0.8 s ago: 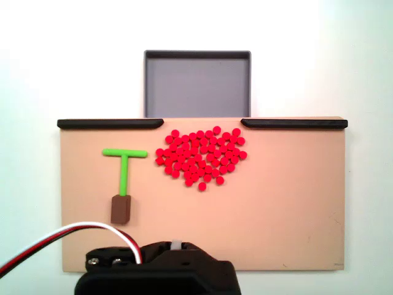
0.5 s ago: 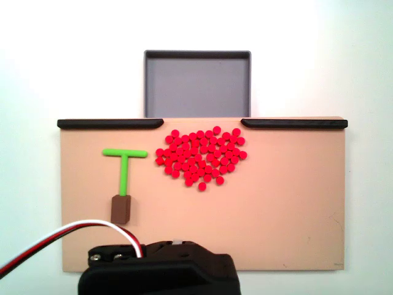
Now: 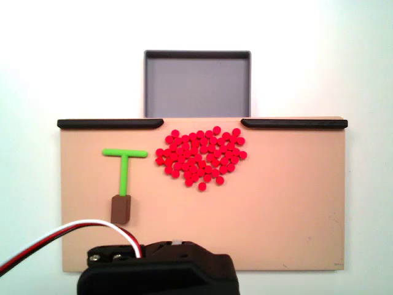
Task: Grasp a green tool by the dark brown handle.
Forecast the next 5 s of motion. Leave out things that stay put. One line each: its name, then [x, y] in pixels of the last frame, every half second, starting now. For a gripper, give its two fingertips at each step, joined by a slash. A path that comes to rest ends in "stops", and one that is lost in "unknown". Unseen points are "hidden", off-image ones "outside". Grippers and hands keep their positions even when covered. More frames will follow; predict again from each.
black robot gripper: [174, 242]/[180, 242] [170, 242]/[175, 242] [152, 251]/[158, 251] [145, 240]/[150, 240] [127, 226]/[144, 228] [96, 214]/[135, 217] [94, 213]/[134, 216] [98, 212]/[137, 214] [107, 209]/[139, 211] [119, 208]/[140, 210] [117, 210]/[135, 211]

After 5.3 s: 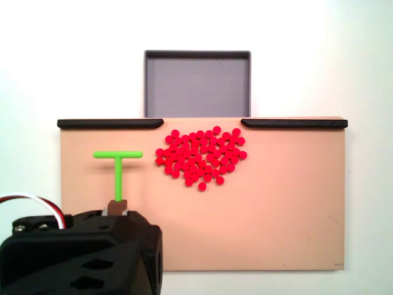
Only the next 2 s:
green T-shaped tool with brown handle: [118, 191] [143, 205] [173, 206] [206, 205] [206, 206]
black robot gripper: [107, 213]/[127, 214] [134, 229]/[154, 228] [164, 230]/[184, 229] [198, 229]/[219, 228] [198, 230]/[219, 229]

